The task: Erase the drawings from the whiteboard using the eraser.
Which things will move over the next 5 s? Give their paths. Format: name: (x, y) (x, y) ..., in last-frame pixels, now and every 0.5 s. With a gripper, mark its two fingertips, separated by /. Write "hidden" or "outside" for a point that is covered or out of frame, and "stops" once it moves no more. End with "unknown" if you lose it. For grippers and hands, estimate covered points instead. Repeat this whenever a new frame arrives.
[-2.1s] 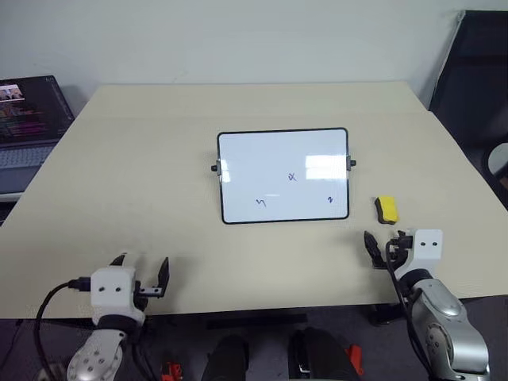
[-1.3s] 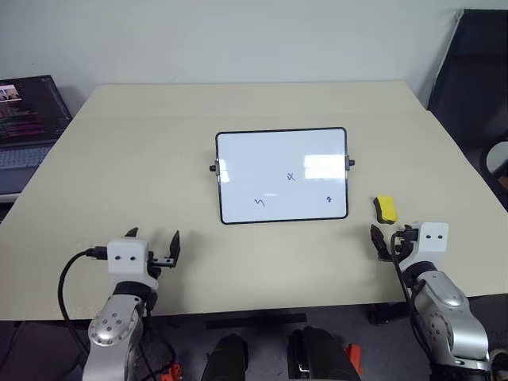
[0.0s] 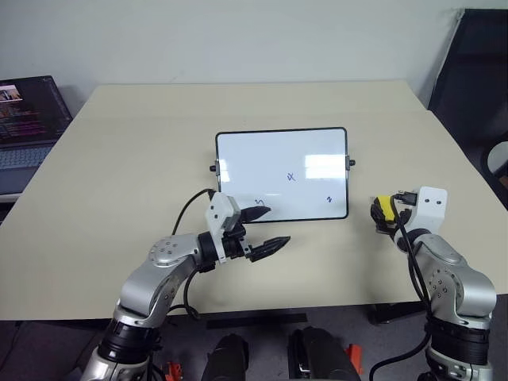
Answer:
yellow and black eraser: (386, 210) (386, 210) (386, 210) (386, 210) (386, 209) (384, 194) (376, 173) (364, 178) (343, 190) (334, 199) (343, 212)
left gripper: (271, 209)/(291, 237) (298, 215)/(314, 248) (295, 211)/(312, 243) (290, 208)/(309, 239) (288, 205)/(307, 236) (284, 200)/(304, 229) (273, 195)/(297, 219) (273, 200)/(296, 222) (285, 205)/(306, 231) (285, 200)/(306, 226) (284, 199)/(305, 225)
right gripper: (372, 204)/(408, 208) (375, 206)/(406, 209) (373, 200)/(404, 205) (372, 201)/(402, 204) (374, 202)/(401, 204) (374, 192)/(394, 191) (367, 173)/(388, 171) (354, 180)/(375, 176) (335, 192)/(354, 187) (327, 202)/(344, 196) (336, 216)/(353, 210)

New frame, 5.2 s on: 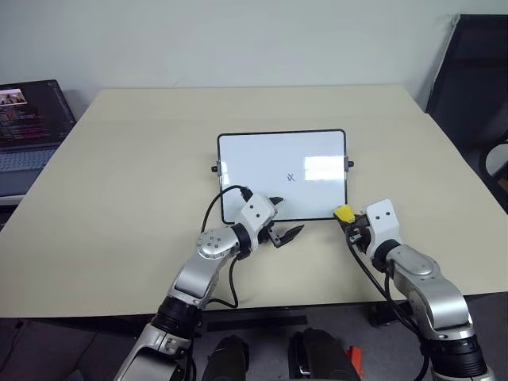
yellow and black eraser: (346, 217) (349, 191) (327, 181) (317, 185) (313, 192) (309, 198) (308, 200) (302, 201) (289, 199) (288, 204) (287, 208)
left gripper: (283, 198)/(304, 225) (277, 189)/(299, 213) (262, 183)/(286, 203) (257, 182)/(282, 202) (254, 183)/(279, 203) (252, 184)/(277, 203) (247, 192)/(273, 211) (241, 201)/(268, 220) (237, 208)/(264, 226) (233, 207)/(260, 225) (229, 206)/(257, 223)
right gripper: (340, 221)/(357, 215) (341, 194)/(360, 188) (318, 184)/(337, 177) (310, 189)/(328, 181) (308, 197)/(324, 189) (305, 206)/(321, 196) (302, 207)/(317, 196) (295, 206)/(308, 194) (282, 204)/(293, 190) (282, 209)/(293, 196) (282, 214)/(292, 201)

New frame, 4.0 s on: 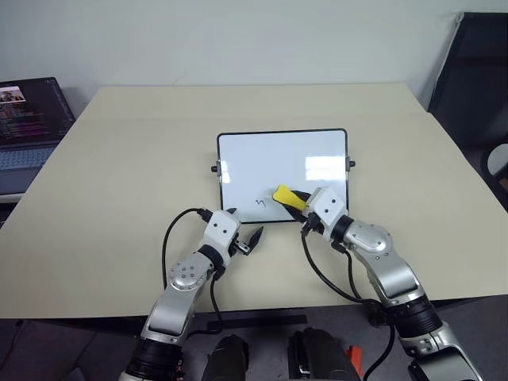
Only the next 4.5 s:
yellow and black eraser: (289, 199) (288, 204) (287, 208) (290, 209) (313, 197) (349, 198) (378, 214) (387, 220) (392, 221) (393, 221)
left gripper: (237, 208)/(264, 226) (233, 207)/(260, 225) (229, 206)/(257, 223) (226, 205)/(254, 222) (235, 201)/(263, 220) (265, 203)/(288, 229) (296, 215)/(311, 250) (298, 220)/(312, 255) (297, 220)/(311, 255) (292, 210)/(309, 243)
right gripper: (282, 204)/(293, 190) (282, 209)/(293, 196) (282, 214)/(292, 201) (286, 215)/(296, 201) (306, 202)/(319, 189) (342, 203)/(357, 193) (370, 217)/(388, 208) (379, 222)/(396, 214) (380, 222)/(408, 217) (382, 202)/(416, 204)

